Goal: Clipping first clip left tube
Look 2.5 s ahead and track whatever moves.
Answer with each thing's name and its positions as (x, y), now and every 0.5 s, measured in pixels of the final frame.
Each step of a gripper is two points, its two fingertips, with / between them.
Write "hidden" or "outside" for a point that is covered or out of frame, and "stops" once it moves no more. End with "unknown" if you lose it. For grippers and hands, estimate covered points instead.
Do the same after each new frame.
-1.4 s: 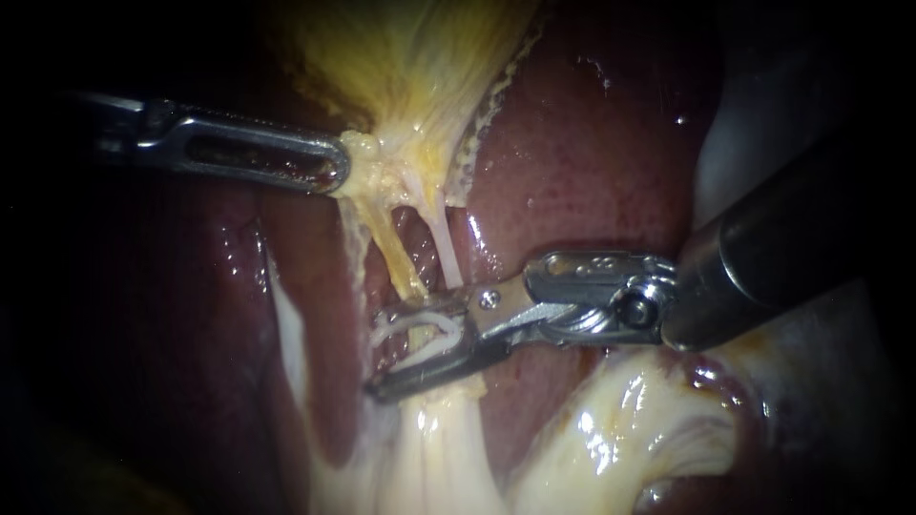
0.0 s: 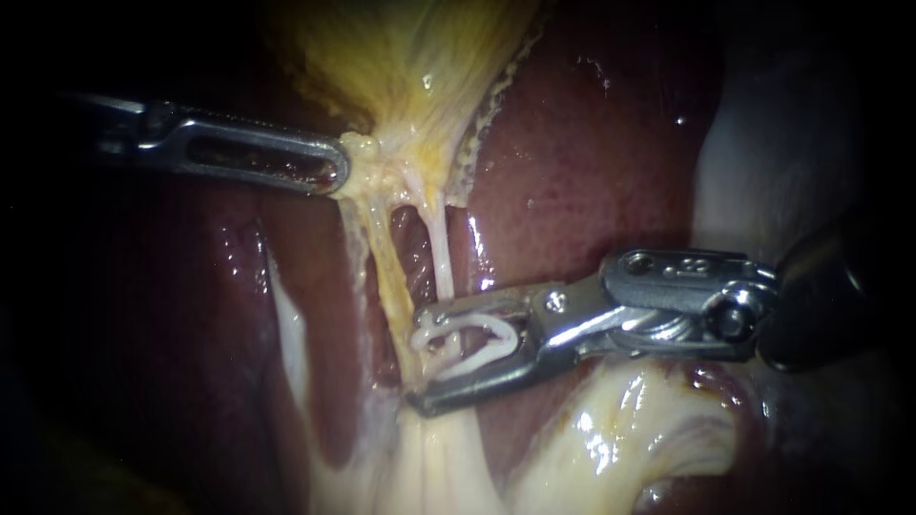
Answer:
white surgical clip: (464, 346) (453, 331) (443, 316) (416, 359) (395, 385) (389, 385)
right gripper: (418, 316)/(411, 405) (411, 304)/(404, 386) (404, 291)/(396, 367) (371, 333)/(371, 417) (347, 363)/(351, 442) (341, 377)/(343, 417)

